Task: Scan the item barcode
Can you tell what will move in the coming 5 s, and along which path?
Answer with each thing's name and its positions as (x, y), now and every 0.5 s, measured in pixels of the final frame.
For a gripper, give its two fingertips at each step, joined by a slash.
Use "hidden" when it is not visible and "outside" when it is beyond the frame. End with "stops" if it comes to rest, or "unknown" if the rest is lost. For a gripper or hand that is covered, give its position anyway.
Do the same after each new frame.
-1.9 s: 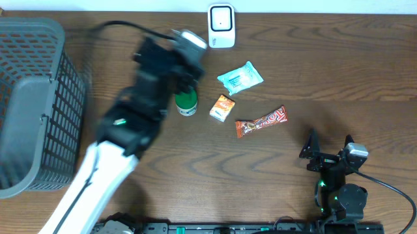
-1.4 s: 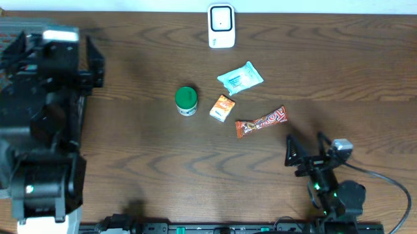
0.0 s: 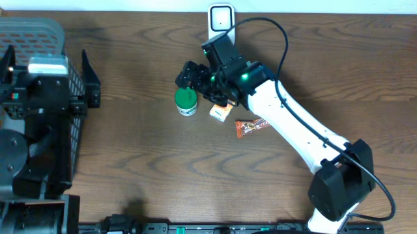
white jar with green lid: (186, 101) (186, 101) (186, 101) (186, 101) (187, 103) (201, 110) (206, 109) stops
small orange box: (222, 108) (222, 108) (222, 108) (222, 108) (222, 108) (226, 107) (233, 103) stops
robot's left gripper: (16, 48)/(82, 52) (21, 48)/(88, 54) (32, 47)/(98, 56) (35, 47)/(100, 56) (34, 47)/(100, 56) (30, 48)/(96, 56) stops
robot's right gripper: (177, 81)/(204, 95) (174, 74)/(201, 94) (173, 86)/(199, 105) (172, 91)/(196, 108) (177, 96)/(196, 108) (194, 109)/(212, 114) (195, 109)/(224, 109) (192, 110)/(221, 112) (191, 108)/(220, 112) (189, 111)/(216, 115) (196, 110)/(214, 114)

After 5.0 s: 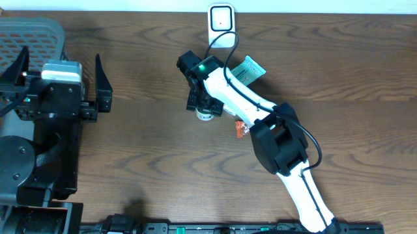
white jar with green lid: (205, 107) (207, 109) (221, 112) (235, 104) (252, 85) (262, 74) hidden hidden hidden hidden (223, 9)
robot's left gripper: (30, 48)/(96, 56) (30, 48)/(96, 56) (29, 47)/(95, 55) (24, 48)/(92, 55) (25, 49)/(93, 56) (62, 89)/(113, 101) (79, 161)/(120, 178) (79, 165)/(119, 182) stops
robot's right gripper: (196, 110)/(214, 114) (198, 113)/(216, 115) (207, 119)/(225, 122) (223, 106)/(241, 112) (235, 89)/(253, 96) (242, 53)/(263, 55) (242, 9)/(264, 9) (221, 2)/outside (218, 1)/outside (214, 3)/outside (215, 16)/(233, 10)

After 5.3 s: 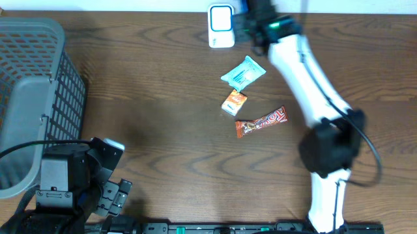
white jar with green lid: hidden (345, 64) (395, 104) (416, 136) (416, 136) hidden hidden (416, 136) stops
red candy bar: (261, 122) (261, 122) (261, 122) (261, 122) (261, 122) (261, 122) (261, 122) (261, 122) (261, 122) (268, 117) (253, 128)
robot's right gripper: (244, 23)/(265, 18) (341, 61)/(364, 65) (383, 101)/(402, 112) outside outside (366, 57)/(396, 81) (246, 114)/(276, 113) (221, 124)/(250, 118) (235, 126)/(260, 123) (258, 128)/(258, 128) (236, 134)/(236, 134)

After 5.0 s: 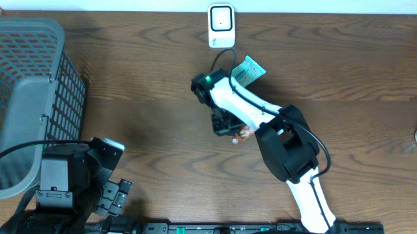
red candy bar: (253, 128) (223, 127) (193, 125) (200, 129) (211, 132) (212, 133) (212, 133) (211, 134) (210, 137) (208, 140) (230, 128)
robot's right gripper: (236, 134)/(236, 134) (187, 113)/(187, 113) (182, 115)/(182, 115) (210, 130)/(210, 130) (223, 133)/(235, 134) (215, 128)/(233, 129) (213, 127)/(230, 123) (209, 142)/(219, 136) (212, 143)/(219, 141) (211, 145)/(211, 145) (233, 132)/(233, 132)

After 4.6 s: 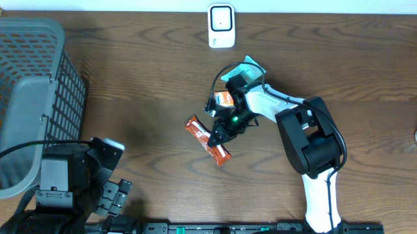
red candy bar: (208, 140) (235, 125) (235, 107) hidden hidden (231, 102) (231, 102) (231, 102) hidden (233, 112) (233, 116)
robot's right gripper: (212, 145)/(212, 145) (239, 125)/(239, 125) (240, 105)/(240, 105) (233, 81)/(233, 81) (236, 101)/(238, 98) (218, 118)/(235, 101) (231, 106)/(253, 90) (229, 113)/(244, 98) (242, 109)/(242, 109) (235, 117)/(235, 117) (233, 127)/(233, 127)

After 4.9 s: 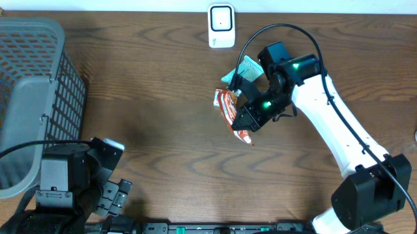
red candy bar: (233, 117) (232, 113) (234, 58) (240, 24) (236, 15) (235, 14) (262, 27) hidden hidden hidden (392, 144)
robot's right gripper: (234, 127)/(234, 127) (232, 128)/(232, 128) (235, 58)/(235, 58) (243, 16)/(243, 16) (235, 17)/(235, 17) (240, 11)/(240, 11) (272, 28)/(272, 28) (364, 83)/(364, 83) (395, 139)/(401, 141) (369, 111)/(401, 124) (256, 92)/(281, 96)

